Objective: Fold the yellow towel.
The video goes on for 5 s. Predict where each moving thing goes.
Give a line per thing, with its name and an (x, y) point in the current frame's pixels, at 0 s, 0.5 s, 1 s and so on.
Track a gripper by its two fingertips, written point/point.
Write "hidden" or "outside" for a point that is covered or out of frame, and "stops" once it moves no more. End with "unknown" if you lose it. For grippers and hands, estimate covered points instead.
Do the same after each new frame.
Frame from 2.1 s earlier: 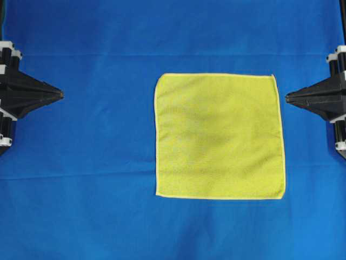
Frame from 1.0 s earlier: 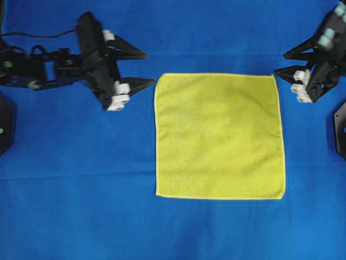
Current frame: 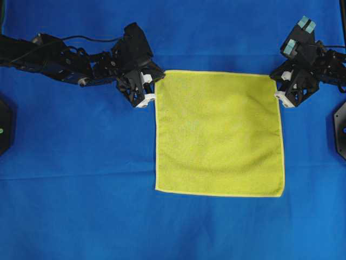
yellow towel: (219, 134) (219, 133) (221, 129) (222, 150) (221, 160) (221, 163) (221, 164) (222, 164) (222, 164) (221, 162) (220, 159)
robot's left gripper: (162, 73)/(164, 78) (163, 76)/(164, 81) (165, 77)/(166, 82) (165, 136)/(165, 142) (162, 179)/(161, 185) (161, 185)/(159, 191) (164, 173)/(156, 204) (171, 128)/(169, 155) (164, 123)/(164, 148) (160, 129)/(160, 147) (156, 138)/(156, 144)
robot's right gripper: (270, 80)/(275, 73) (270, 71)/(275, 64) (274, 68)/(280, 61) (281, 125)/(283, 116) (290, 175)/(290, 165) (288, 183)/(287, 173) (291, 197)/(289, 166) (279, 141)/(287, 112) (272, 139)/(280, 112) (272, 138)/(278, 120) (273, 132)/(276, 122)

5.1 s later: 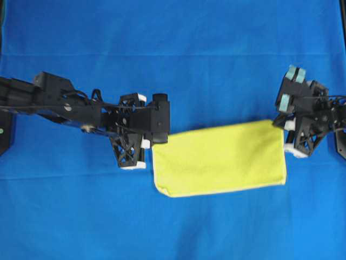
yellow towel: (220, 158) (220, 131) (228, 114) (221, 105) (236, 106) (251, 110) (243, 116) (224, 120) (217, 122) (213, 123) (211, 123)
robot's left gripper: (155, 137)/(155, 142) (151, 128)/(151, 134) (170, 149)/(169, 155) (220, 166)/(219, 173) (232, 167)/(231, 174) (269, 175)/(269, 182) (243, 174)/(243, 180) (202, 173)/(201, 179) (198, 173)/(198, 179) (193, 155)/(191, 190) (174, 126)/(173, 164)
robot's right gripper: (274, 129)/(277, 119) (283, 112)/(287, 101) (274, 73)/(281, 63) (229, 37)/(236, 27) (224, 36)/(230, 26) (267, 43)/(274, 33) (234, 56)/(240, 46) (199, 58)/(204, 49) (198, 65)/(208, 47) (196, 69)/(211, 42) (211, 73)/(226, 44)

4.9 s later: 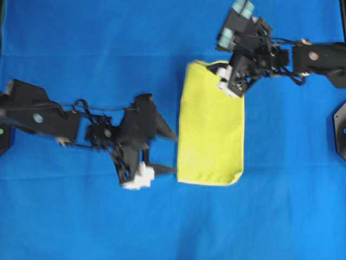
yellow towel: (211, 123) (211, 121) (211, 121) (211, 121) (211, 121) (211, 120) (211, 117) (214, 106) (215, 114) (214, 125) (214, 132)
robot's left gripper: (177, 136)/(176, 173) (157, 95)/(160, 130) (147, 77)/(151, 114) (161, 62)/(167, 98) (178, 45)/(188, 75) (180, 41)/(192, 67) (188, 59)/(189, 63) (189, 43)/(191, 47) (191, 60)/(192, 64) (185, 124)/(185, 129) (182, 147)/(181, 152)
robot's right gripper: (206, 72)/(220, 43) (236, 90)/(248, 58) (256, 104)/(263, 72) (252, 86)/(263, 55) (233, 77)/(247, 51) (233, 76)/(247, 52) (234, 69)/(239, 60) (240, 56)/(246, 48) (240, 61)/(246, 52) (243, 120)/(246, 110) (244, 148)/(246, 137)

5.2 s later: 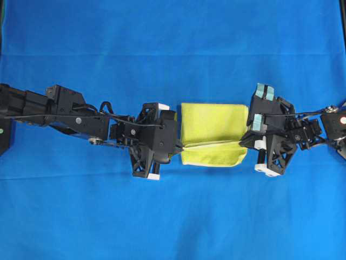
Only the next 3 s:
robot's left gripper: (182, 147)/(182, 152) (184, 133)/(179, 165) (174, 125)/(169, 156) (129, 101)/(125, 137) (71, 98)/(67, 132) (60, 101)/(56, 134) (60, 101)/(55, 133)
robot's right gripper: (242, 149)/(244, 139) (237, 165)/(241, 136) (247, 159)/(248, 125) (290, 132)/(289, 92) (305, 129)/(304, 93) (303, 126)/(303, 90) (303, 126)/(303, 91)

